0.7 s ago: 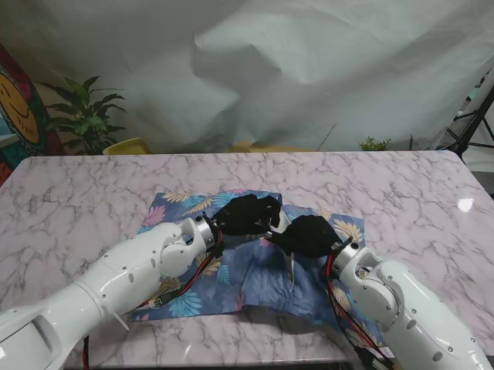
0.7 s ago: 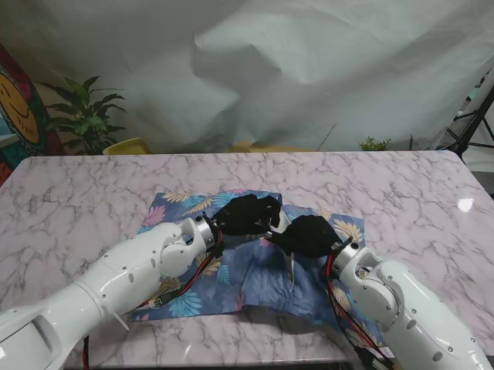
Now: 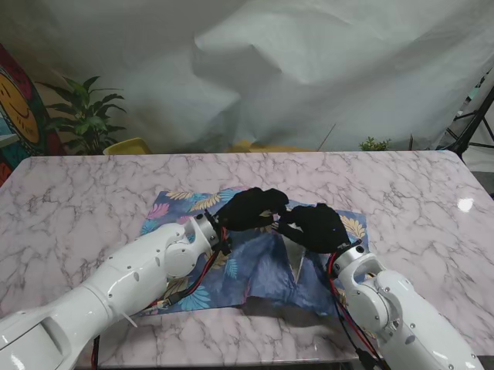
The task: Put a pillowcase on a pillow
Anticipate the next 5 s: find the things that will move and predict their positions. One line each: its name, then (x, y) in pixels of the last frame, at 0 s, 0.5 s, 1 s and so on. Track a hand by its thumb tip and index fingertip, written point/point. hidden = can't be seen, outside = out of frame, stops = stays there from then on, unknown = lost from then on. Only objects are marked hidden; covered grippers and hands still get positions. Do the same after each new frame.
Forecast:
blue leaf-patterned pillowcase: (262, 257) (263, 257) (263, 257) (264, 257) (264, 257) (264, 257) (265, 257) (263, 255) (263, 256) (273, 263) (273, 263)
left hand: (272, 220)/(283, 214) (274, 223)/(283, 217) (275, 227)/(283, 220) (283, 239)/(292, 230) (287, 255)/(301, 230) (284, 259)/(301, 235) (282, 258)/(297, 234) (278, 233)/(291, 202) (266, 225)/(275, 200) (276, 237)/(293, 225) (277, 238)/(292, 230)
right hand: (273, 226)/(281, 218) (280, 240)/(286, 226) (287, 254)/(290, 235) (293, 258)/(296, 233) (291, 246)/(308, 229) (295, 257)/(308, 233) (284, 290)/(294, 264) (284, 279)/(280, 268) (276, 283)/(270, 270) (274, 282)/(275, 259) (286, 255)/(293, 233)

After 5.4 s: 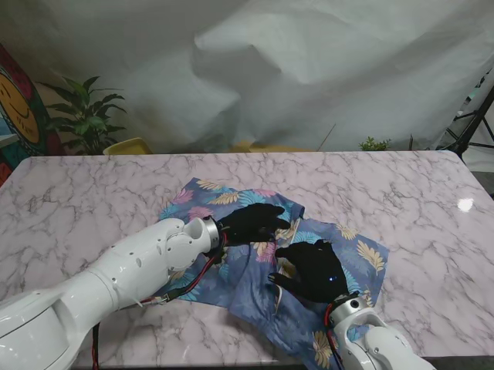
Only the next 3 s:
left hand: (272, 239)/(289, 226) (262, 226)/(276, 208) (241, 219)/(249, 196) (220, 218)/(222, 194) (207, 220)/(206, 196) (202, 222)/(200, 197) (200, 222)/(198, 197)
right hand: (269, 277)/(277, 254) (267, 277)/(279, 252) (284, 247)/(301, 220) (300, 216)/(315, 191) (308, 209)/(320, 187) stops

